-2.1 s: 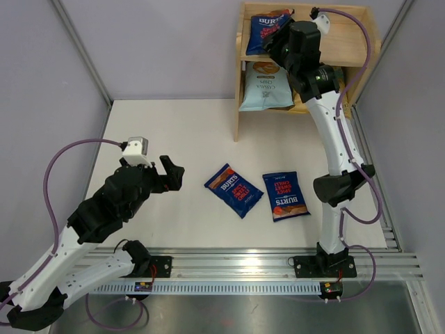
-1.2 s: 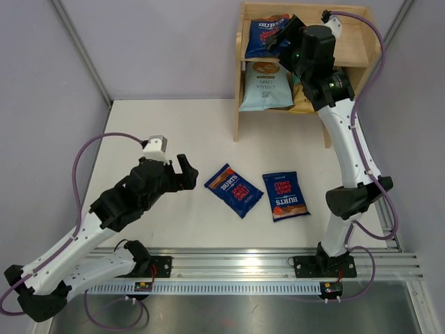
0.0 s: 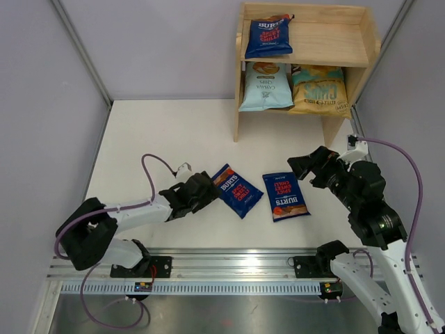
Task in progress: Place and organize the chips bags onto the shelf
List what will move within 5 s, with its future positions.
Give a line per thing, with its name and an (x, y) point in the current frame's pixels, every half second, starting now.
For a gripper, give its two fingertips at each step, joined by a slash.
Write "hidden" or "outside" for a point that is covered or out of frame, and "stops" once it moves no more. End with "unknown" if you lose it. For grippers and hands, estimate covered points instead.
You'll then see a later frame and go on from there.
blue Burts chips bag: (234, 191) (236, 190) (234, 190) (233, 183) (239, 171) (247, 171) (250, 167) (252, 164) (265, 158) (285, 113) (321, 29)
robot's left gripper: (205, 201)/(220, 190) (216, 193)/(226, 186) (217, 189)/(218, 189) (217, 179)/(217, 179) (216, 167)/(216, 167) (228, 168)/(228, 168) (228, 166)/(228, 166) (228, 161)/(228, 161) (209, 161)/(217, 149) (165, 175)/(180, 163) (149, 174)/(173, 166)
robot's right gripper: (290, 159)/(309, 164) (286, 166)/(304, 172) (278, 177)/(295, 182) (264, 194)/(276, 200) (261, 192)/(266, 190) (260, 188)/(261, 183) (260, 182)/(261, 179) (259, 183)/(259, 181) (263, 168)/(263, 168) (280, 108)/(281, 108) (327, 4)/(327, 5)

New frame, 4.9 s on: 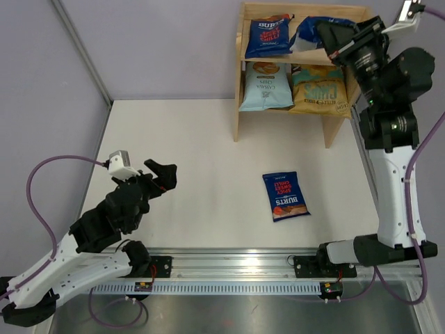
blue Burts chips bag: (321, 33) (320, 15) (323, 32) (317, 34) (309, 35) stops
robot's left gripper: (152, 174)/(174, 165) (136, 176)/(160, 170) (139, 176)/(164, 170) (141, 176)/(166, 171) (141, 176)/(166, 170) (142, 176)/(167, 170) (149, 175)/(174, 171) (200, 180)/(224, 180) (251, 188)/(273, 186) (261, 188)/(279, 187) (270, 186)/(270, 186)
robot's right gripper: (318, 21)/(319, 22) (322, 1)/(322, 2) (322, 30)/(322, 31) (313, 49)/(314, 50) (305, 48)/(305, 49) (297, 47)/(297, 47) (306, 39)/(314, 50) (334, 40)/(351, 58) (316, 121)/(330, 132) (310, 139)/(321, 145) (307, 141)/(318, 147)

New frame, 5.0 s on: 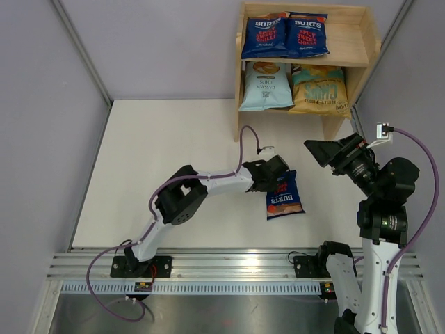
blue Burts chips bag: (283, 196) (248, 193) (225, 166) (210, 149) (223, 148) (223, 148) (223, 148) (236, 127) (280, 60) (330, 25) (345, 30)
robot's left gripper: (270, 186)/(270, 186) (234, 183)/(234, 183) (215, 156)/(215, 156) (196, 143)/(196, 143) (207, 144)/(207, 144) (203, 147)/(203, 147) (199, 150)/(199, 150) (185, 158)/(192, 148) (164, 168)/(185, 160) (143, 176)/(171, 177) (134, 186)/(161, 188)
robot's right gripper: (307, 141)/(317, 147) (294, 157)/(299, 167) (260, 172)/(263, 178) (229, 187)/(229, 181) (220, 177)/(222, 171) (225, 171)/(225, 168) (233, 165)/(233, 162) (241, 149)/(243, 147) (281, 79)/(283, 78) (332, 35)/(333, 37) (347, 34)/(346, 37)

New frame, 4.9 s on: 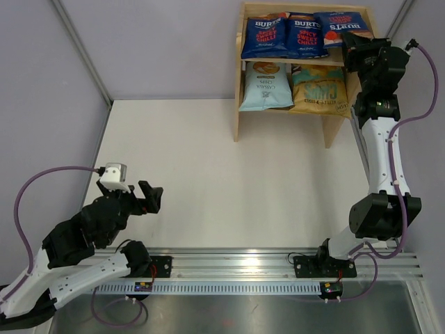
blue Burts chips bag: (344, 30) (347, 33) (346, 36) (345, 39) (345, 40) (344, 36) stops
robot's left gripper: (134, 186)/(161, 188) (131, 187)/(158, 187) (130, 187)/(156, 187) (128, 188)/(154, 188) (128, 188)/(154, 188) (127, 189)/(153, 188) (126, 188)/(153, 187) (124, 185)/(152, 181) (124, 183)/(150, 176) stops
robot's right gripper: (345, 33)/(344, 37) (347, 40)/(347, 44) (346, 40)/(347, 53) (344, 45)/(346, 60) (342, 56)/(342, 59) (341, 45)/(342, 51) (345, 46)/(350, 67) (333, 86)/(350, 103) (323, 141)/(349, 146) (313, 170)/(338, 173) (305, 172)/(329, 172)

